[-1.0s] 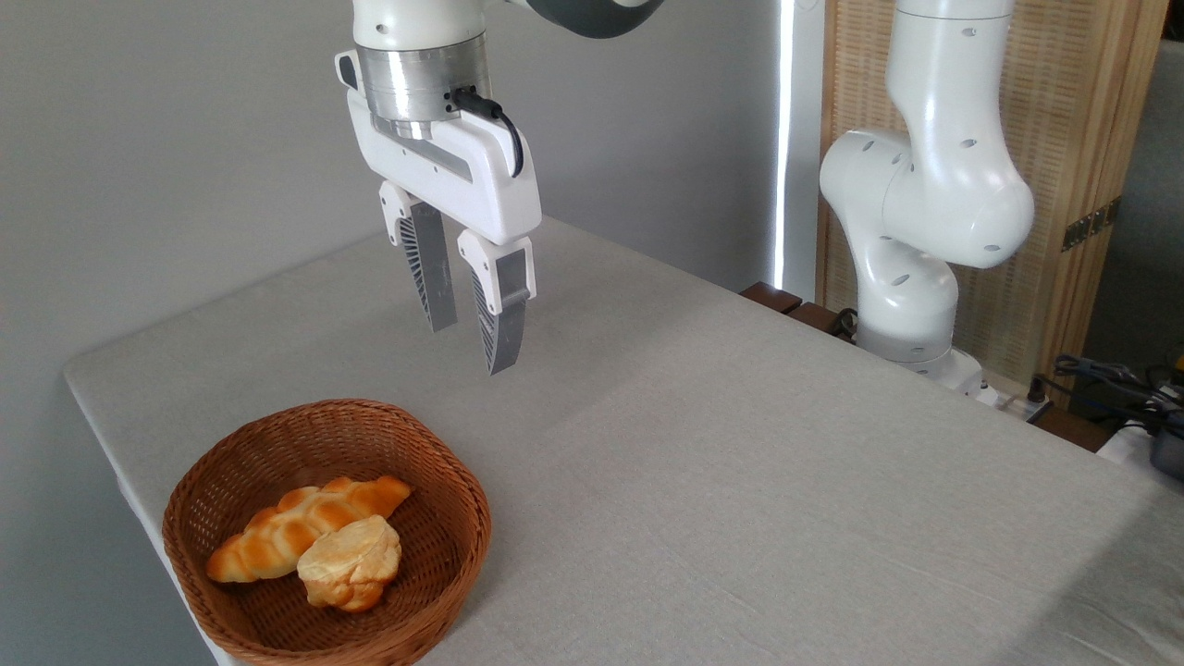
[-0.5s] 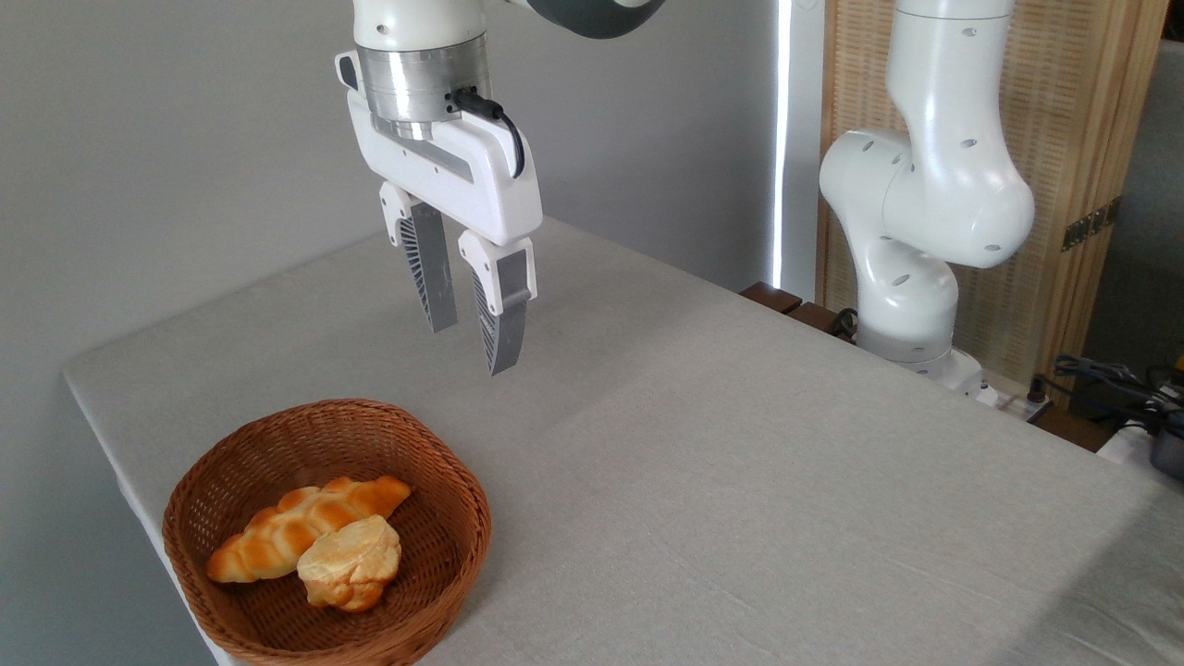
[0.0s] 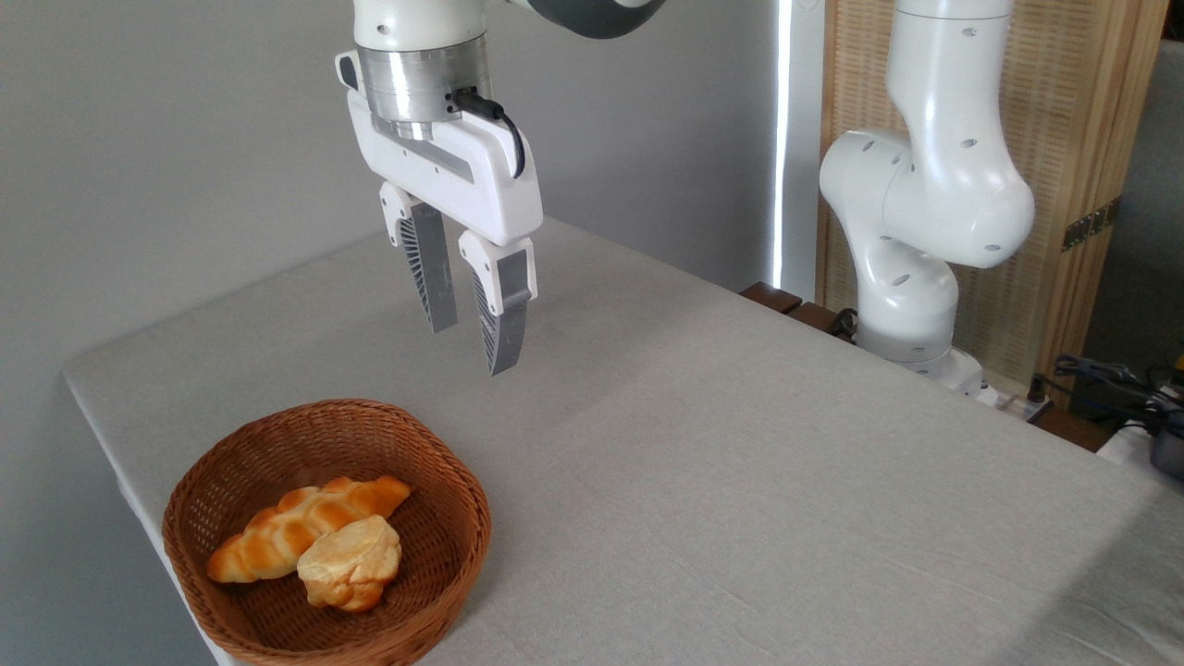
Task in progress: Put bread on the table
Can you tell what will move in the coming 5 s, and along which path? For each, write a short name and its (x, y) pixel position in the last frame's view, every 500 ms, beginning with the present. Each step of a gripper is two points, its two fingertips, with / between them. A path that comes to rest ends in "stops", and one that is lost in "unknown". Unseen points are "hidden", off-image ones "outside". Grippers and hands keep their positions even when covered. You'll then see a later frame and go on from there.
round bread roll: (350, 562) (350, 562) (350, 562) (350, 562) (350, 562) (350, 562) (350, 562) (350, 566) (347, 565) (359, 536) (479, 458)
robot gripper: (444, 327)/(501, 370) (444, 327)/(501, 370) (444, 327)/(501, 370) (438, 327)/(498, 372) (389, 401)/(441, 449) (340, 475)/(385, 525) (340, 516)/(372, 567) (344, 538)/(364, 590) (340, 538)/(358, 582) (346, 509)/(370, 543) (460, 436)/(493, 464)

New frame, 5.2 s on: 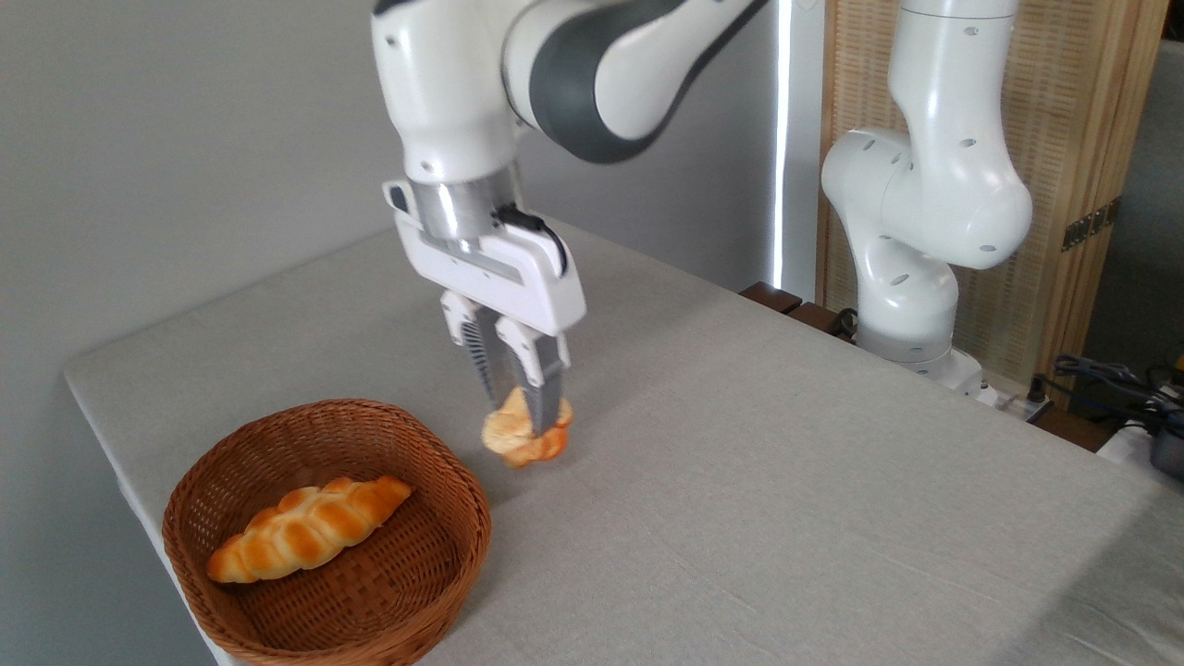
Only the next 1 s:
round bread roll: (527, 427) (553, 430) (561, 433)

